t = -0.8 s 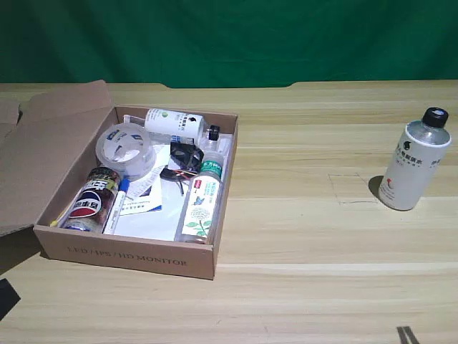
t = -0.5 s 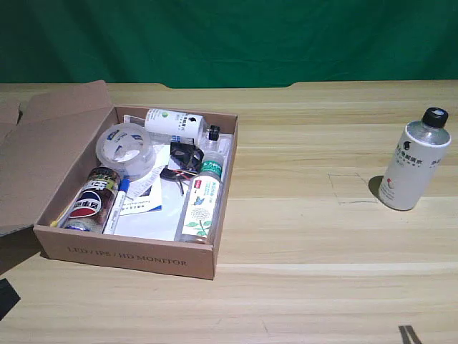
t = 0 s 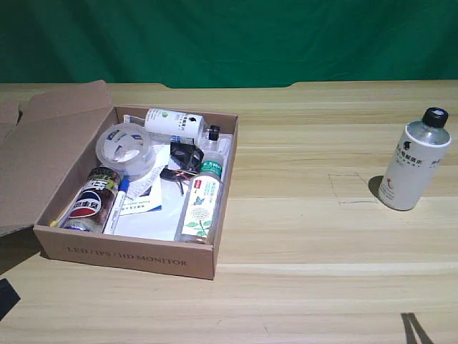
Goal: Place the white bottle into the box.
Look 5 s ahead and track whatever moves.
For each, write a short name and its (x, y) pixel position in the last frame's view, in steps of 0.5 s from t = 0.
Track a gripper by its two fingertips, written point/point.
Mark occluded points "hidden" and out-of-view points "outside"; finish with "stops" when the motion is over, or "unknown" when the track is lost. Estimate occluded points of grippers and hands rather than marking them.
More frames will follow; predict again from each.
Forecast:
white bottle with black cap: (414, 162) (414, 162) (414, 162) (414, 162) (414, 162) (414, 162) (414, 162) (414, 162) (415, 161) (423, 159) (430, 158)
gripper: outside (452, 180)/outside (435, 165)/outside (412, 133)/(456, 140) (411, 161)/(456, 168) (411, 133)/(456, 141) (408, 142)/(451, 150) (401, 157)/(443, 166) (399, 165)/(439, 173) (395, 175)/(434, 182) (417, 174)/(449, 179)

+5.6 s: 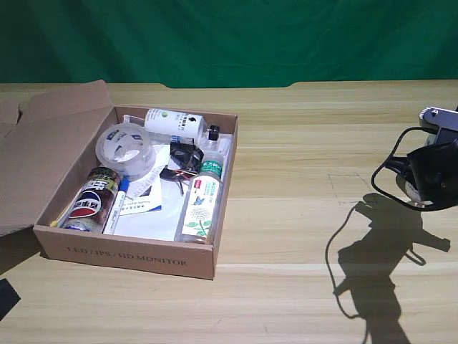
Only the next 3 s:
gripper: (433, 177)/(435, 178) (431, 164)/(437, 165) (421, 171)/outside (443, 179)/outside (438, 180)/outside (418, 168)/outside (420, 163)/outside

